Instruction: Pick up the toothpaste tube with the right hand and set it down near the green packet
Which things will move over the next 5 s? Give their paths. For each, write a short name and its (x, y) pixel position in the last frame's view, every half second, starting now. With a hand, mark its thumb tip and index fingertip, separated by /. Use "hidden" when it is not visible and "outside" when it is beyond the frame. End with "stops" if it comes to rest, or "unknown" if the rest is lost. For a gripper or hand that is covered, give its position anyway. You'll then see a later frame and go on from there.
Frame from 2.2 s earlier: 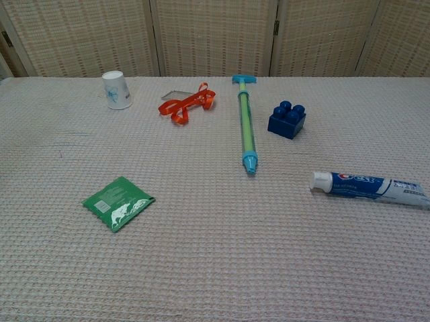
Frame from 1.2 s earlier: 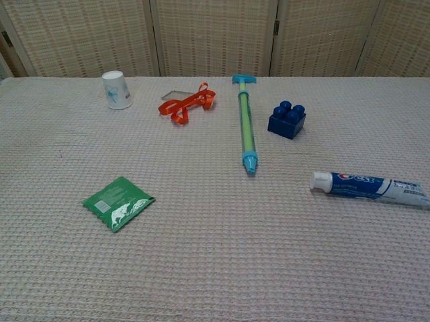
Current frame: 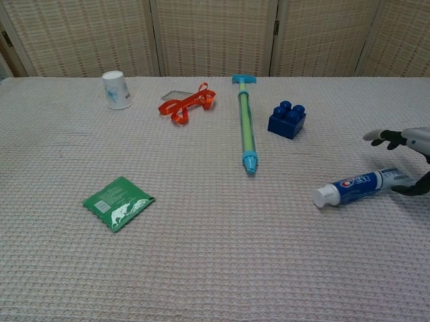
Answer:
blue and white toothpaste tube: (362, 187) (362, 187) (362, 187) (363, 187) (367, 189) (339, 168) (245, 124) (191, 125) (172, 133) (161, 134) (160, 132)
left robot hand: outside outside outside outside outside outside (9, 119)/(28, 24) (76, 134)/(94, 49) (96, 139)/(107, 60) (103, 140)/(112, 65) (104, 139)/(110, 66)
right robot hand: (392, 188)/(363, 138) (371, 198)/(337, 156) (360, 202)/(337, 178) (359, 199)/(344, 180) (355, 197)/(344, 178) (327, 175)/(316, 156) (236, 131)/(226, 107) (183, 131)/(173, 109) (162, 140)/(154, 119) (150, 141)/(144, 119) (149, 138)/(144, 117)

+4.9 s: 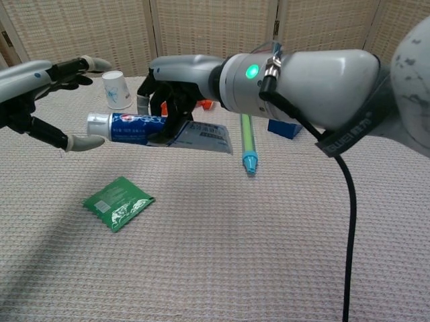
blue and white toothpaste tube: (159, 132) (162, 133) (162, 133) (165, 135) (169, 138) (170, 142) (173, 146) (239, 162) (264, 188) (262, 194) (262, 194)
left robot hand: (103, 140)/(110, 66) (104, 134)/(110, 67) (102, 131)/(108, 67) (98, 125)/(104, 64) (92, 117)/(100, 61) (91, 114)/(100, 55) (91, 111)/(100, 52) (53, 107)/(62, 50) (32, 114)/(42, 56) (6, 110)/(17, 51) outside
right robot hand: (148, 138)/(143, 117) (151, 139)/(146, 117) (149, 138)/(145, 116) (151, 140)/(147, 117) (155, 143)/(150, 120) (156, 147)/(150, 123) (159, 151)/(153, 128) (226, 170)/(214, 149) (262, 181)/(245, 163) (279, 131)/(245, 113) outside

